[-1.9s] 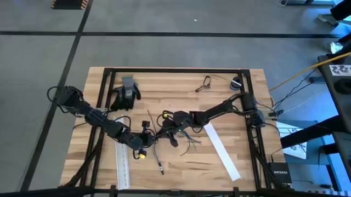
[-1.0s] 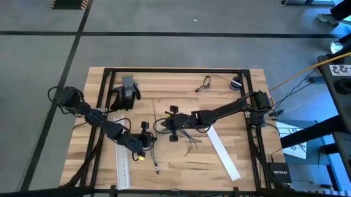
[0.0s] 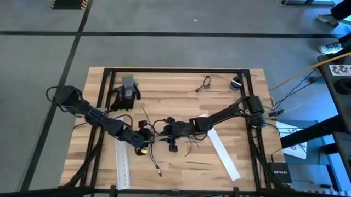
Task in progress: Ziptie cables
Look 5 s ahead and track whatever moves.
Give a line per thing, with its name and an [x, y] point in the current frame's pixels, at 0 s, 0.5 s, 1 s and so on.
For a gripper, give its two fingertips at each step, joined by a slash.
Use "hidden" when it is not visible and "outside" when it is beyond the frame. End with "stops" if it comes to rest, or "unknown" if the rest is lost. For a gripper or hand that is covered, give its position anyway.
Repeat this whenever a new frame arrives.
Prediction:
black zip tie: [149, 121] [148, 123] [147, 124] [147, 124] [147, 123] [146, 120] [147, 121] [147, 123] [150, 121] [155, 119] [159, 118]
left gripper: [154, 137]/[152, 139] [154, 137]/[153, 139] [154, 137]/[153, 139] [154, 137]/[153, 139] [153, 137]/[152, 139] [154, 135]/[153, 137] [154, 133]/[154, 139] [147, 129]/[147, 136] [149, 127]/[149, 132] [153, 126]/[154, 130] [156, 126]/[158, 129]
right gripper: [158, 134]/[160, 140] [156, 135]/[157, 142] [155, 136]/[155, 143] [156, 136]/[156, 142] [159, 134]/[161, 141] [155, 139]/[157, 146] [155, 139]/[156, 145] [157, 137]/[158, 142] [160, 134]/[162, 138] [163, 130]/[165, 134] [165, 128]/[168, 132]

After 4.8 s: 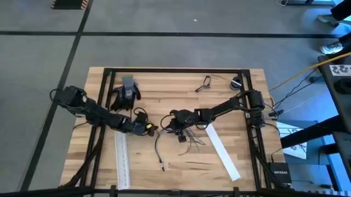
right gripper: [165, 128]/[167, 132] [164, 128]/[168, 133] [162, 129]/[166, 134] [160, 130]/[162, 134] [158, 131]/[159, 134] [156, 133]/[157, 135] [155, 132]/[156, 135] [156, 131]/[157, 134] [156, 130]/[157, 134] [160, 127]/[162, 131] [165, 123]/[169, 127]

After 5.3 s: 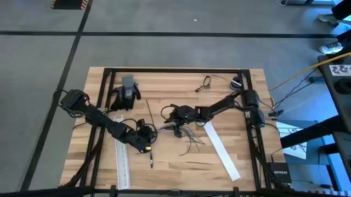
black zip tie: [151, 116] [151, 116] [151, 115] [149, 116] [148, 116] [147, 117] [144, 119] [138, 120] [135, 121] [140, 119] [144, 115]
left gripper: [156, 131]/[156, 134] [156, 131]/[156, 134] [156, 131]/[156, 134] [156, 131]/[156, 134] [156, 131]/[156, 134] [155, 131]/[156, 135] [153, 131]/[156, 135] [150, 129]/[153, 134] [147, 127]/[150, 132] [147, 124]/[151, 129] [148, 121]/[152, 125]
right gripper: [164, 122]/[168, 126] [157, 124]/[160, 129] [154, 125]/[156, 129] [154, 126]/[155, 129] [153, 127]/[155, 129] [152, 128]/[154, 130] [151, 128]/[153, 130] [150, 127]/[151, 129] [148, 127]/[150, 129] [149, 124]/[150, 126] [149, 121]/[151, 124]

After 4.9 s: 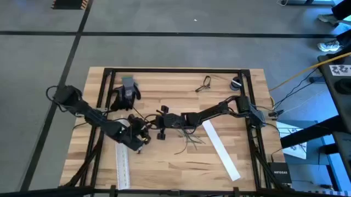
black zip tie: [143, 118] [149, 110] [154, 112] [151, 113] [151, 112] [150, 112] [148, 115] [147, 117] [146, 117] [149, 117] [154, 118]
left gripper: [147, 121]/[151, 125] [152, 121]/[154, 123] [152, 121]/[154, 123] [152, 120]/[154, 121] [152, 119]/[153, 121] [151, 119]/[153, 120] [150, 118]/[152, 120] [143, 113]/[146, 115] [136, 107]/[141, 110] [140, 113]/[144, 115] [146, 123]/[149, 127]
right gripper: [149, 121]/[151, 124] [151, 121]/[153, 124] [156, 120]/[158, 124] [158, 121]/[157, 125] [155, 120]/[155, 124] [153, 119]/[153, 123] [151, 121]/[152, 123] [151, 123]/[152, 125] [152, 125]/[152, 127] stops

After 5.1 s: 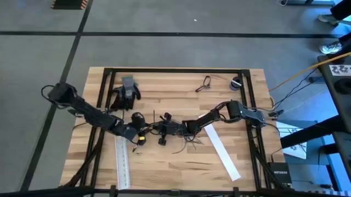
left gripper: [148, 124]/[150, 127] [153, 121]/[155, 125] [152, 115]/[154, 119] [152, 119]/[154, 122] [152, 122]/[154, 125] [152, 125]/[154, 128] [153, 125]/[154, 129] [153, 126]/[155, 129] [152, 125]/[155, 130] [153, 123]/[155, 130] [155, 122]/[157, 126]
right gripper: [152, 126]/[153, 128] [152, 126]/[153, 128] [152, 124]/[153, 126] [154, 124]/[154, 127] [155, 123]/[155, 128] [156, 123]/[156, 129] [156, 123]/[156, 130] [157, 123]/[156, 130] [155, 123]/[155, 128] [155, 121]/[157, 123] [155, 119]/[157, 122]

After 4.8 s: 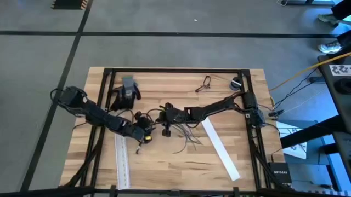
black zip tie: [159, 118] [159, 118] [160, 115] [163, 107] [164, 107] [164, 108] [163, 109] [161, 110] [160, 110] [160, 110] [165, 109]
right gripper: [155, 120]/[157, 122] [156, 119]/[157, 121] [156, 118]/[158, 120] [166, 110]/[167, 115] [162, 116]/[163, 122] [156, 118]/[157, 124] [155, 119]/[156, 122] [156, 117]/[157, 119] [157, 113]/[158, 115] [159, 110]/[161, 112] [166, 110]/[168, 113]

